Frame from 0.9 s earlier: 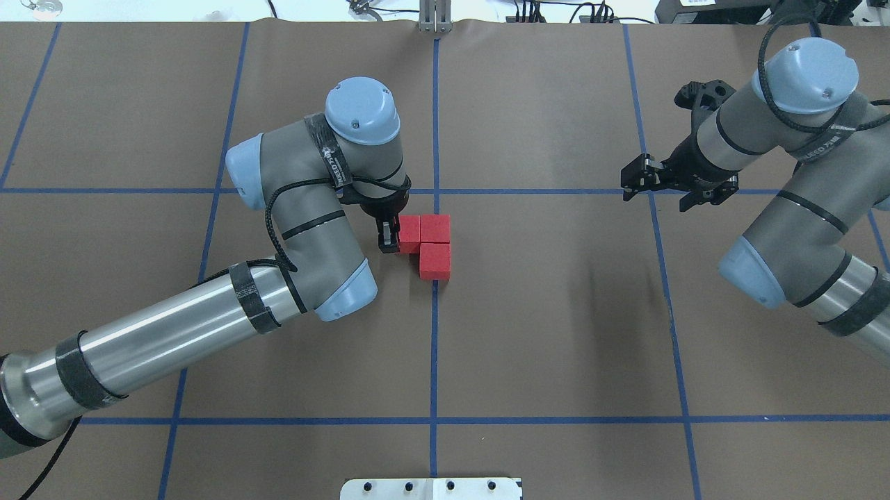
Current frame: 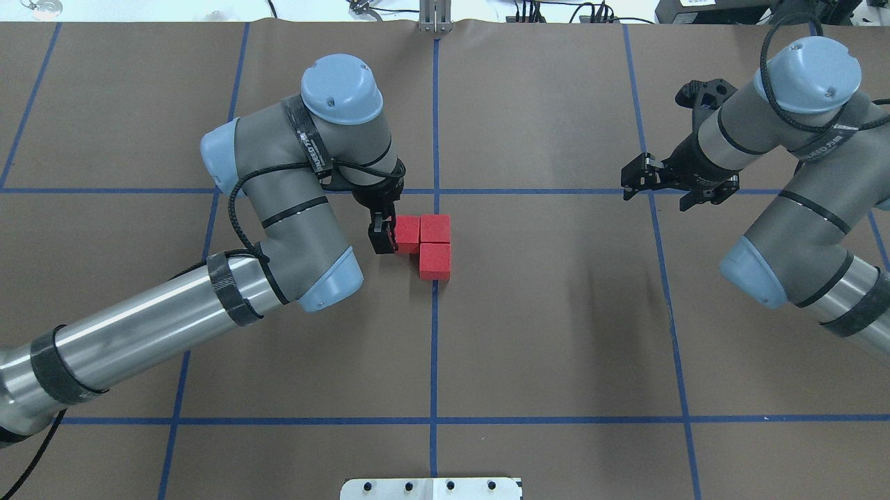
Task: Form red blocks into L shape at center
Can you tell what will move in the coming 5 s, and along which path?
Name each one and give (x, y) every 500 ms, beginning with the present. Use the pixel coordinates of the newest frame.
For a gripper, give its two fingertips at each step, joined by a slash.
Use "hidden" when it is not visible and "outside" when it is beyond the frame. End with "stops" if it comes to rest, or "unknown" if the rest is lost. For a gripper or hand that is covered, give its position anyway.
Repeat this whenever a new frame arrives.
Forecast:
robot's left gripper: (391, 249)/(394, 203) (252, 271)/(287, 224) (26, 243)/(89, 223) outside outside outside outside outside outside stops
robot's right gripper: (628, 196)/(680, 205) (667, 184)/(719, 194) (793, 169)/(847, 173) outside outside outside outside outside outside outside outside

